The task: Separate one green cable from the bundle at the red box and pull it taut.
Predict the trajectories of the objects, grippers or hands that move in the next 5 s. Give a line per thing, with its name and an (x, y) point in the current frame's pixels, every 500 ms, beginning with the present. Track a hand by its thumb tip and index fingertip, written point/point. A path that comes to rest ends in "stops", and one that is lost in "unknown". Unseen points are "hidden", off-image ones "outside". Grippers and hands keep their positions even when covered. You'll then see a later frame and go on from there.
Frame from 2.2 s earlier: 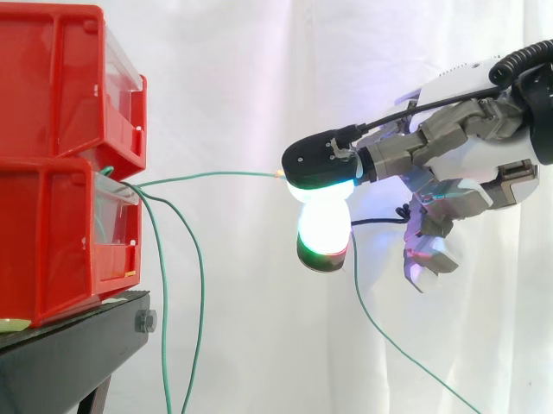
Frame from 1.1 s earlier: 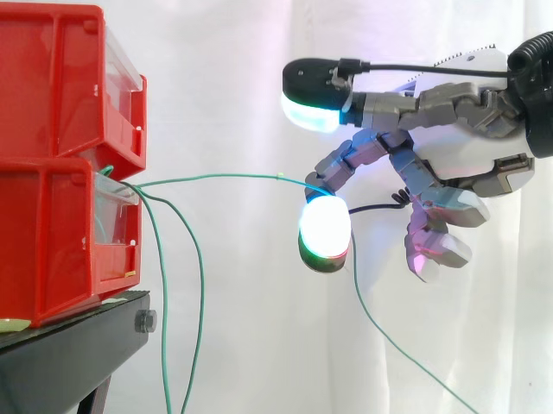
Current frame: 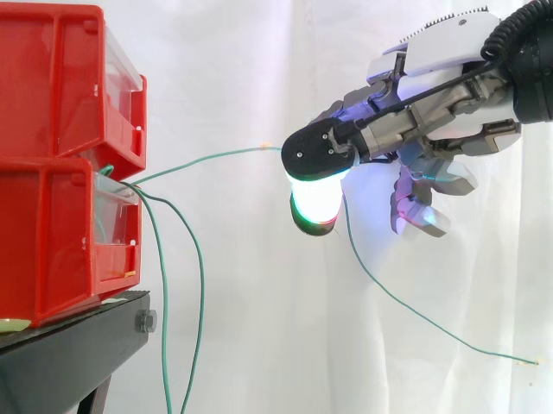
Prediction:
green cable: (325, 169) (325, 161) (326, 159) (328, 157) (318, 157) (305, 159) (307, 179) (308, 198) (315, 223) (328, 245) (336, 236)
five-fingered robot hand: (300, 178)/(315, 207) (318, 207)/(311, 208) (328, 218)/(317, 207) (338, 229)/(324, 207) (320, 222)/(311, 195) (296, 211)/(294, 179) (316, 235)/(312, 219) (337, 258)/(330, 258) (372, 287)/(359, 300) (422, 315)/(402, 335) (449, 309)/(427, 331)

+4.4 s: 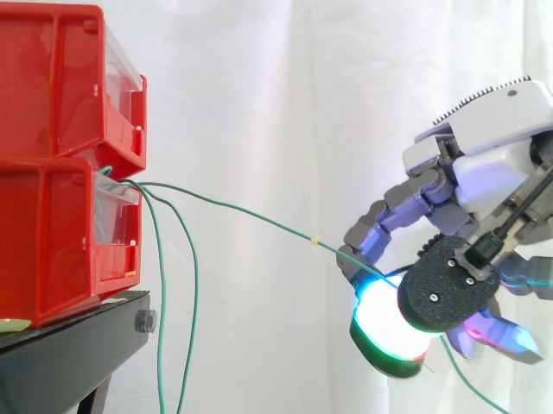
green cable: (327, 247) (334, 238) (342, 229) (342, 207) (339, 181) (336, 154) (334, 151) (333, 157) (332, 165) (333, 168) (333, 171)
five-fingered robot hand: (416, 317)/(397, 336) (444, 311)/(422, 332) (471, 305)/(446, 327) (477, 275)/(451, 299) (476, 239)/(451, 266) (475, 204)/(451, 233) (465, 171)/(451, 227) (460, 169)/(450, 229) (465, 199)/(450, 230) (471, 204)/(453, 232) (476, 209)/(456, 234)

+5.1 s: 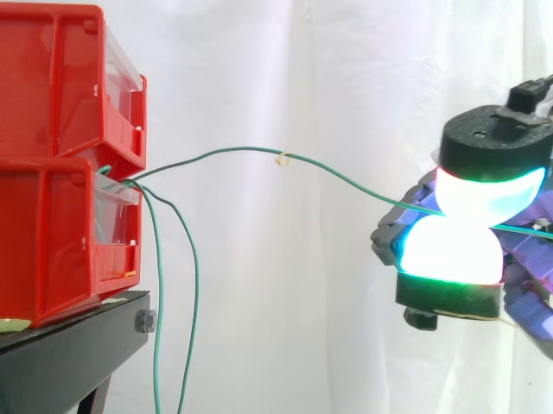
green cable: (334, 172) (334, 164) (341, 171) (346, 181) (347, 189) (347, 197) (344, 189) (334, 106) (320, 65) stops
five-fingered robot hand: (477, 210)/(456, 235) (531, 186)/(508, 214) (551, 181)/(543, 209) (551, 196)/(551, 225) (551, 218)/(551, 246) (551, 236)/(551, 264) (548, 230)/(541, 256) (517, 161)/(481, 181) (475, 103)/(435, 126) stops

